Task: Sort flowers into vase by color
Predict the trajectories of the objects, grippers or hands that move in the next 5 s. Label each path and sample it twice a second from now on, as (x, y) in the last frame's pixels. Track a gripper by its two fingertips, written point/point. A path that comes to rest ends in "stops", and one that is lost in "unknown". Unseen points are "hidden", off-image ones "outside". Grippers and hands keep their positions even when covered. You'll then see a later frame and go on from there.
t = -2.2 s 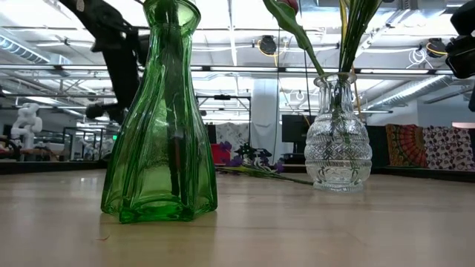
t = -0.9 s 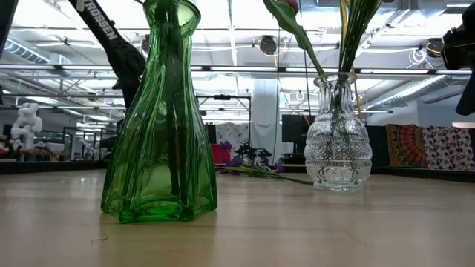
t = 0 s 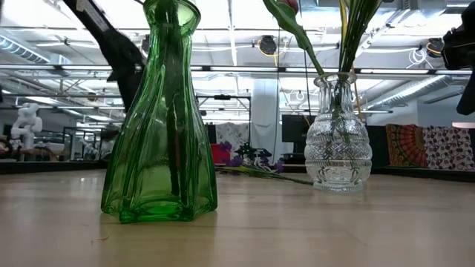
green glass vase: (162, 123) (162, 123) (162, 123) (162, 123) (162, 123) (162, 123) (163, 123) (169, 124) (175, 124) (174, 124) (165, 123)
pale pink blossom stem: hidden hidden hidden (108, 3) hidden hidden hidden hidden hidden (170, 21) (157, 38)
robot's left gripper: (149, 165)/(150, 164) (179, 91)/(179, 90) (173, 64)/(173, 64) (118, 35)/(118, 35) outside outside outside outside outside outside outside
robot's right gripper: (462, 112)/(462, 112) (462, 112)/(462, 112) (467, 110)/(467, 110) (467, 106)/(467, 106) (467, 105)/(467, 105) (449, 102)/(449, 102) (449, 105)/(449, 105) (449, 105)/(449, 105) (449, 106)/(449, 106) (449, 106)/(449, 106) (450, 112)/(450, 112)

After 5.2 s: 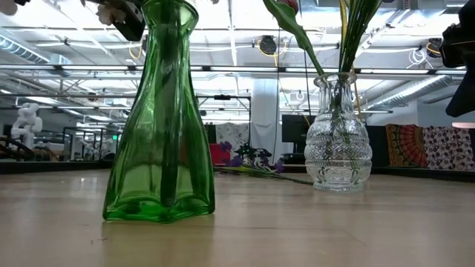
green glass vase: (162, 122) (173, 123) stops
pale pink blossom stem: (152, 45) (162, 67) (174, 70) stops
robot's left gripper: outside outside outside (104, 63)/(102, 55) (97, 98)/(97, 98) (107, 108)/(107, 108) (110, 108)/(110, 108) (102, 113)/(102, 113) (100, 115)/(100, 115) stops
robot's right gripper: (450, 114)/(450, 114) (450, 111)/(450, 111) (450, 110)/(450, 110) (401, 89)/(401, 89) (369, 92)/(369, 92) (318, 56)/(318, 56) (266, 52)/(266, 52) (255, 92)/(255, 92) (259, 134)/(263, 135) (269, 159)/(283, 159) (267, 167)/(283, 167)

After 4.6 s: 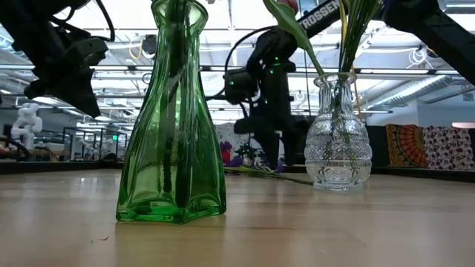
purple flower sprig: (254, 170) (253, 170) (252, 171) (252, 171) (251, 168) (239, 83) (267, 57) (282, 31) (293, 22) (299, 23) (305, 24)
pink tulip with green leaves: (313, 61) (313, 61) (313, 61) (313, 61) (313, 61) (313, 61) (337, 62) (345, 61) (349, 61) stops
robot's right gripper: (274, 167)/(288, 166) (265, 163)/(281, 163) (251, 162)/(268, 165) (261, 184)/(277, 186) (261, 173)/(262, 173) (259, 96)/(259, 96) (272, 68)/(272, 68) (275, 30)/(275, 30) (282, 17)/(282, 17) (286, 8)/(286, 8) (288, 11)/(288, 11)

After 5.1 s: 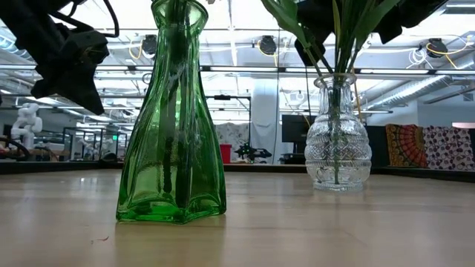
purple flower sprig: (306, 24) (308, 25) (310, 28) (315, 33) (315, 46) (316, 56) stops
robot's left gripper: (102, 113)/(102, 113) (102, 113)/(102, 113) (102, 113)/(102, 113) (104, 111)/(104, 111) (105, 111)/(105, 111) (105, 111)/(105, 111) (105, 111)/(105, 111) (105, 111)/(105, 111) (112, 106)/(112, 106) (111, 108)/(111, 108) (139, 115)/(139, 115)
robot's right gripper: (289, 9)/(289, 10) (291, 5)/(289, 9) outside outside outside outside/(323, 2) outside outside (355, 49)/(356, 50) (365, 120)/(365, 120) (343, 122)/(343, 122)

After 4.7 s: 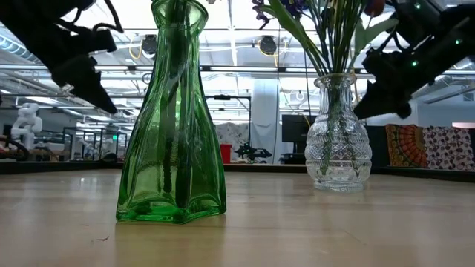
robot's left gripper: (115, 110)/(115, 110) (143, 107)/(143, 107) (133, 103)/(133, 103) (129, 83)/(129, 83) (123, 91)/(123, 91) stops
robot's right gripper: (349, 119)/(349, 119) (337, 110)/(337, 110) (337, 109)/(337, 109) (337, 110)/(337, 110) (339, 101)/(339, 101) (353, 95)/(353, 95) (371, 74)/(371, 74) (382, 64)/(382, 64) stops

